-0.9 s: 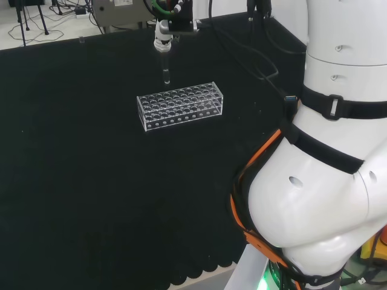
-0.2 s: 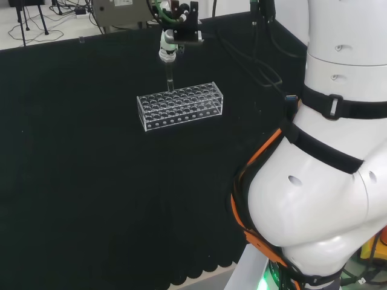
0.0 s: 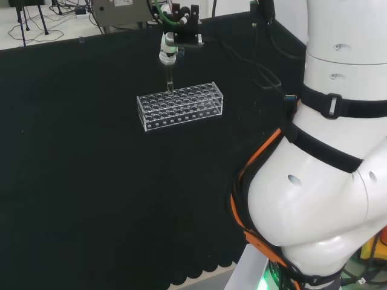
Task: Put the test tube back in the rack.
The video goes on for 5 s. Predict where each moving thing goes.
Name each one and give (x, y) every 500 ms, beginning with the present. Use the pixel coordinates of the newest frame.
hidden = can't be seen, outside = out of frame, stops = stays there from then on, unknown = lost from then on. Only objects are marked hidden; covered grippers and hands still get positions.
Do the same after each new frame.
clear glass test tube: (169, 75) (168, 80) (169, 83) (169, 84) (170, 85) (170, 86) (170, 88) (170, 92) (170, 96) (171, 99) (170, 102)
robot's hand: (173, 57) (172, 63) (172, 65) (174, 66) (174, 67) (175, 69) (174, 71) (174, 74) (173, 82) (174, 84) (174, 89)

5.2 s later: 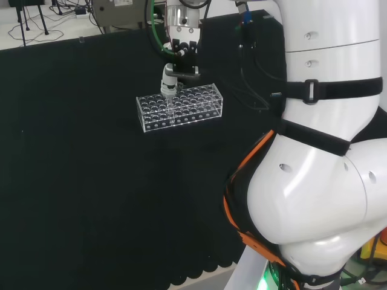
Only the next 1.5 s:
robot's hand: (173, 91) (170, 94) (157, 83) (156, 64)

